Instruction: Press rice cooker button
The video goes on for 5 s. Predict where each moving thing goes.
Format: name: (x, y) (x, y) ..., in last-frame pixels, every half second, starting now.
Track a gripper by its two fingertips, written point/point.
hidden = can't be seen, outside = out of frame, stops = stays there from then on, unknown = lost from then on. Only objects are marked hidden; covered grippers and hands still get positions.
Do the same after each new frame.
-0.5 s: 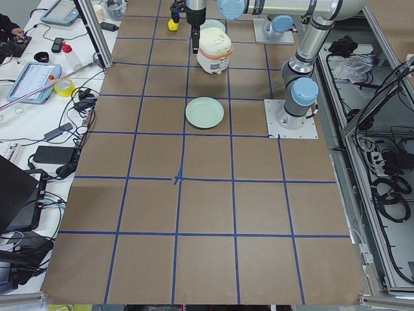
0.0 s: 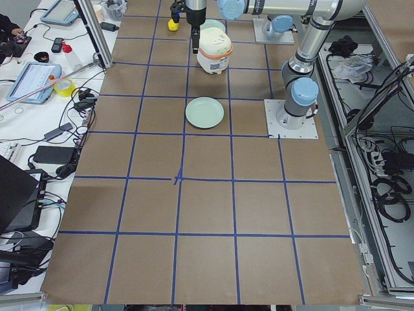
right gripper: outside outside outside outside outside outside outside (206, 21)/(206, 21) (207, 25)/(207, 24) (208, 29)/(208, 29) (209, 30)/(209, 29)

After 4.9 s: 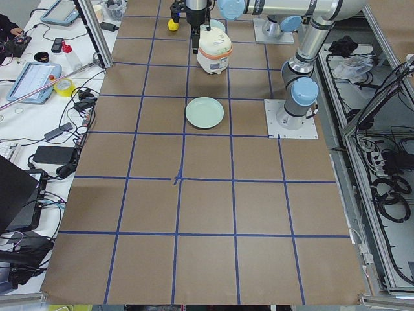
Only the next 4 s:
white rice cooker lid: (215, 40) (217, 37) (220, 34) stops
right gripper: (209, 30)/(209, 30) (207, 26)/(207, 26) (205, 22)/(205, 21) (203, 19)/(203, 18) outside outside outside outside outside

